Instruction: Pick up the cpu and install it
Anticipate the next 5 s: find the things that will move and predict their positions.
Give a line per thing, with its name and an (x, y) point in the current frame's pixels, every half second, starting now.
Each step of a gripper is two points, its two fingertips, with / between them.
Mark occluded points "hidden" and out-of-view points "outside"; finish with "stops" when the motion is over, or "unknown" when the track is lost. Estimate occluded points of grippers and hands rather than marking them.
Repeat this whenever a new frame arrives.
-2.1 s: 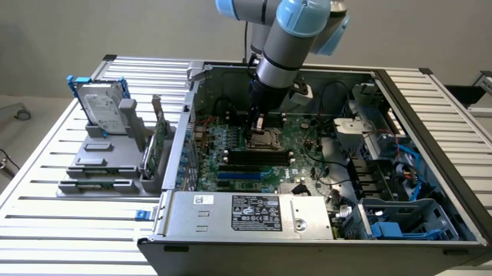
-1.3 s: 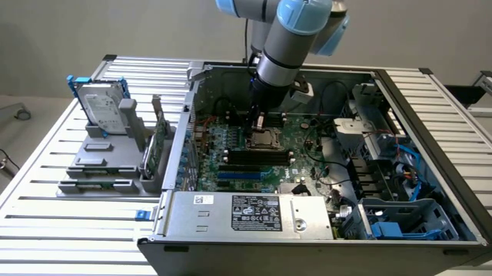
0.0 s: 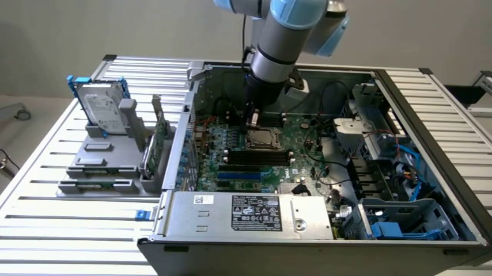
gripper: (243, 133)/(243, 132) (241, 131)/(241, 131) (238, 130)/(238, 129) (237, 128)/(237, 128) (237, 128)/(237, 128) (237, 128)/(237, 128) (236, 128)/(237, 128) (231, 128)/(231, 128) (228, 128)/(228, 127) (228, 126)/(228, 126) (229, 124)/(229, 123)

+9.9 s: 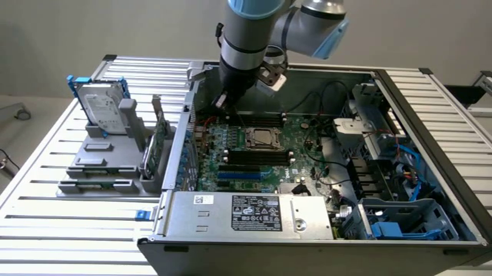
thin metal CPU socket lever: (240, 117) (241, 117) (242, 116) (243, 116) (244, 115) (246, 115) (247, 114) (251, 115) (257, 116) stops
gripper: (230, 111)/(230, 111) (232, 111)/(232, 111) (234, 111)/(235, 110) (236, 110)/(236, 110) (238, 110)/(238, 110) (239, 108)/(239, 108) (242, 108)/(242, 108) (244, 109)/(244, 109) (245, 112)/(245, 112) (247, 114)/(247, 114) (248, 116)/(249, 116)

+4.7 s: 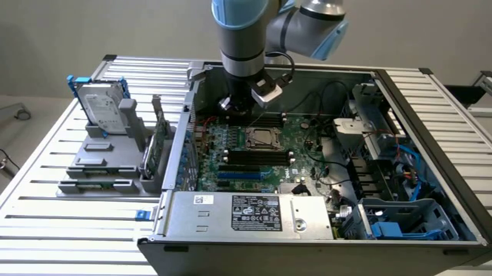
gripper: (247, 115)/(248, 115) (249, 117)/(249, 117) (250, 118)/(250, 118) (250, 120)/(250, 120) (250, 122)/(250, 121) stops

